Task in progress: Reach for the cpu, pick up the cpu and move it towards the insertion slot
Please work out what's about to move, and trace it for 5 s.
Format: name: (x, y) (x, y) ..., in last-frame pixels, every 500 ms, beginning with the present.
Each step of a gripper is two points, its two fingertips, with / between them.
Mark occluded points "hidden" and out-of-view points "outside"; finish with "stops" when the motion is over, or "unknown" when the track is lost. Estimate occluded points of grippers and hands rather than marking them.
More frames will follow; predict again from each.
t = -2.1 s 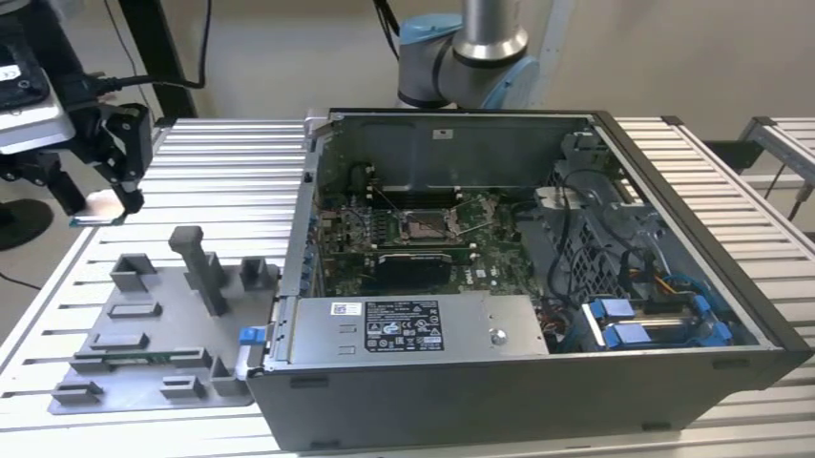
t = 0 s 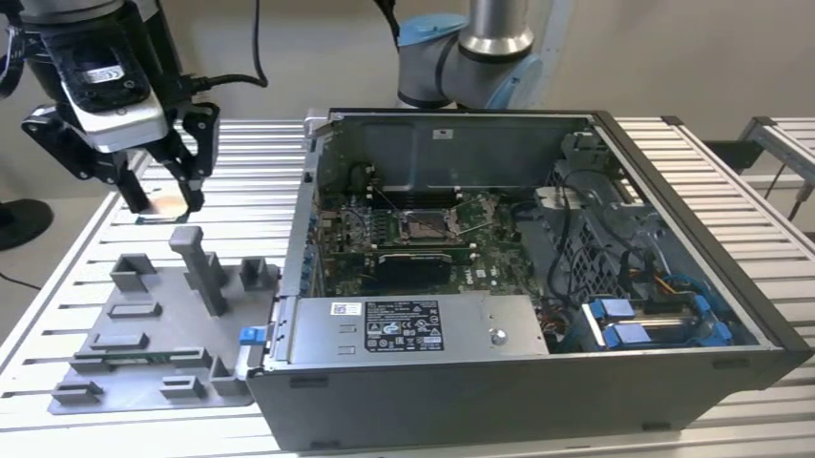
square CPU chip: (166, 206) (184, 205) (203, 205) (222, 204) (243, 203) (267, 202) (291, 201) (315, 200) (338, 200) (359, 199) (384, 198)
gripper: (170, 208)/(170, 208) (184, 208)/(184, 208) (202, 208)/(202, 208) (224, 208)/(224, 208) (245, 208)/(245, 208) (269, 207)/(269, 207) (292, 207)/(292, 207) (315, 207)/(315, 207) (338, 207)/(338, 207) (361, 207)/(361, 207) (383, 206)/(383, 206)

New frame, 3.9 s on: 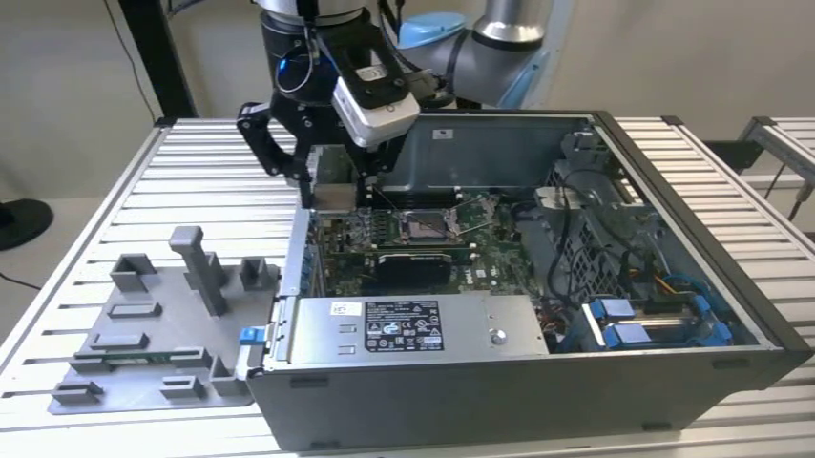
square CPU chip: (334, 200) (355, 199) (379, 198) (404, 197) (427, 196) (447, 196) (458, 195) (463, 195) (463, 195) (462, 190) (460, 183)
gripper: (333, 207)/(333, 207) (356, 207)/(356, 207) (379, 206)/(379, 206) (401, 206)/(401, 206) (423, 206)/(423, 206) (443, 206)/(443, 206) (458, 206)/(458, 206) (460, 206)/(460, 206) (460, 205)/(460, 205) (459, 201)/(459, 201) (457, 194)/(457, 194)

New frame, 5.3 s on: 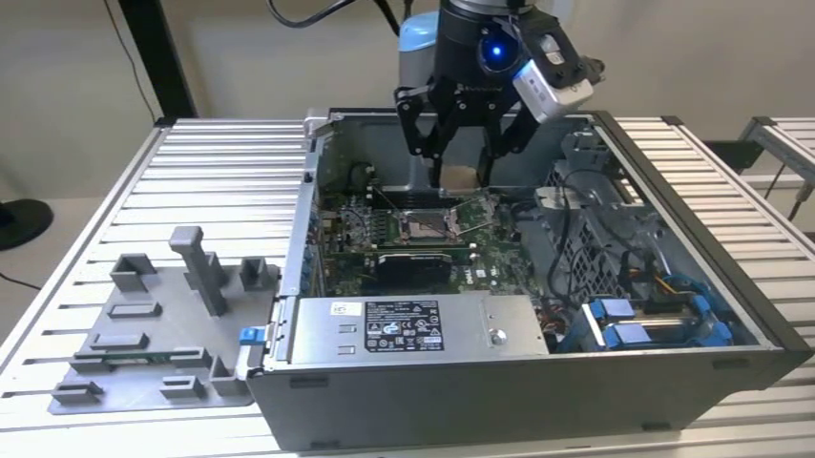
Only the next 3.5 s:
square CPU chip: (458, 179) (455, 171) (453, 166) (451, 162) (448, 156) (445, 151) (443, 145) (440, 140)
gripper: (456, 189)/(456, 189) (453, 181)/(453, 181) (450, 173)/(450, 173) (447, 169)/(447, 169) (444, 163)/(444, 163) (441, 159)/(441, 159) (440, 153)/(440, 153) (438, 148)/(438, 148)

